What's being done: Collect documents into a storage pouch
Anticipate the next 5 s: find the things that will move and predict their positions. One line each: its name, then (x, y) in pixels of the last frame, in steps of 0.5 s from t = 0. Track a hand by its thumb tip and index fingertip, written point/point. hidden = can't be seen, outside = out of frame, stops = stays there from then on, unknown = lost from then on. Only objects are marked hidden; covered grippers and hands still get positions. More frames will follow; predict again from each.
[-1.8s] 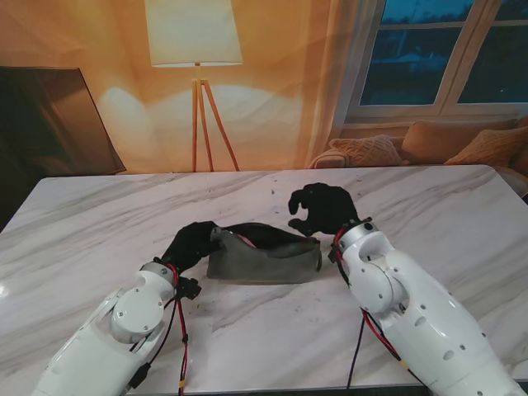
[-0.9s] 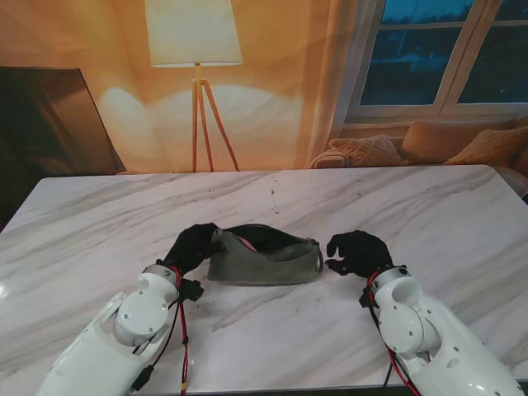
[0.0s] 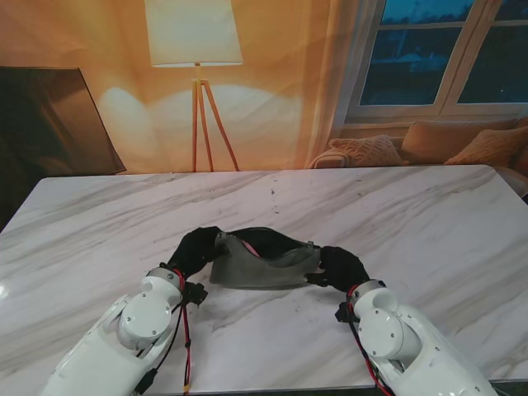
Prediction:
gray zippered pouch: (266, 260) (267, 261) (267, 264) (267, 266) (266, 266) (257, 266) (253, 265) (254, 267) stops
left robot hand: (225, 248)/(224, 235) (228, 248)/(227, 235) (222, 246)/(222, 232) (224, 227)/(227, 214) (229, 206)/(234, 195) (264, 215)/(275, 204) (276, 226)/(295, 219) (282, 238)/(292, 233) (285, 247)/(291, 243) stops
right robot hand: (304, 277)/(315, 262) (298, 275)/(309, 262) (297, 271)/(308, 260) (297, 271)/(307, 260) (296, 271)/(306, 260) (288, 269)/(299, 257) (282, 268)/(294, 257) stops

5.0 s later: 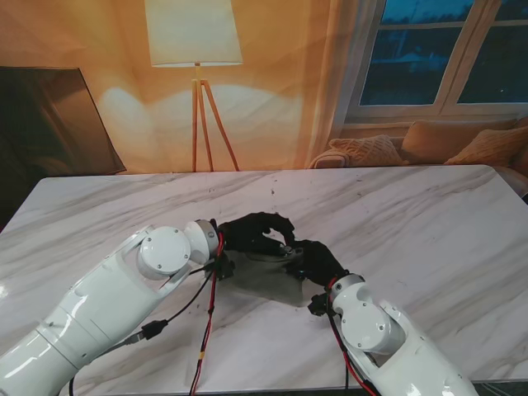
gray zippered pouch: (254, 269) (255, 267) (256, 265) (256, 264) (256, 262) (257, 261) (251, 261) (246, 262) (251, 265) stops
left robot hand: (285, 250)/(292, 243) (284, 248)/(290, 244) (282, 249)/(288, 244) (282, 252)/(288, 244) (280, 246)/(285, 240) (275, 241)/(278, 236) (274, 238)/(275, 234) (275, 237)/(276, 233) (278, 237)/(279, 233) (279, 238)/(280, 233) (271, 238)/(274, 234)

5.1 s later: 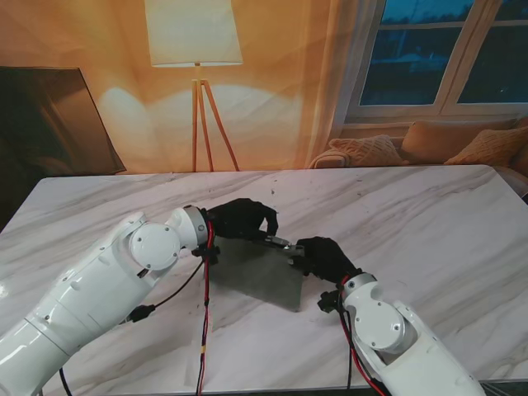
left robot hand: (270, 238)/(272, 234) (270, 238)/(275, 235) (271, 249)/(274, 239) (275, 244)/(289, 227) (275, 239)/(284, 231) (275, 237)/(278, 235) (275, 238)/(277, 235) (273, 239)/(276, 235) (268, 241)/(271, 235) (260, 240)/(263, 232) (255, 242)/(256, 228)

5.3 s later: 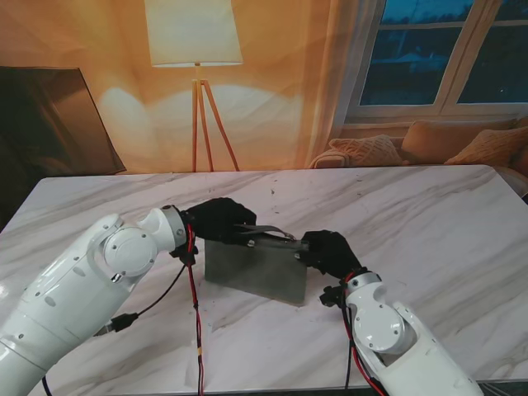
gray zippered pouch: (256, 266) (254, 265) (253, 265) (252, 264) (252, 262) (253, 262) (253, 261) (255, 260) (256, 259) (262, 254) (267, 253)
left robot hand: (252, 243)/(252, 226) (252, 239)/(251, 226) (251, 235)/(251, 225) (250, 231)/(250, 225) (241, 230)/(242, 224) (222, 232)/(222, 225) (196, 236)/(197, 228) (181, 236)/(183, 227) (165, 236)/(170, 226) (181, 240)/(188, 214) (203, 235)/(210, 205)
right robot hand: (296, 255)/(302, 243) (294, 255)/(300, 243) (292, 256)/(298, 243) (290, 257)/(295, 243) (291, 254)/(296, 242) (293, 251)/(299, 239) (296, 251)/(301, 238) (297, 249)/(303, 237) (298, 247)/(304, 235) (301, 237)/(307, 226) (306, 234)/(312, 222)

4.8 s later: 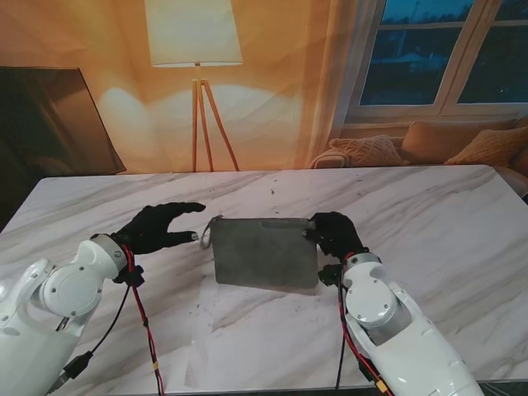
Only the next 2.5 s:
gray zippered pouch: (266, 252) (270, 254) (272, 261) (274, 266) stops
left robot hand: (197, 237)/(205, 207) (214, 231)/(219, 202) (219, 237)/(221, 212) (223, 243)/(223, 219) (226, 251)/(224, 224) (221, 252)/(219, 224)
right robot hand: (304, 233)/(310, 222) (311, 236)/(316, 222) (316, 233)/(317, 213) (315, 236)/(314, 209) (306, 249)/(303, 214) (298, 253)/(296, 218)

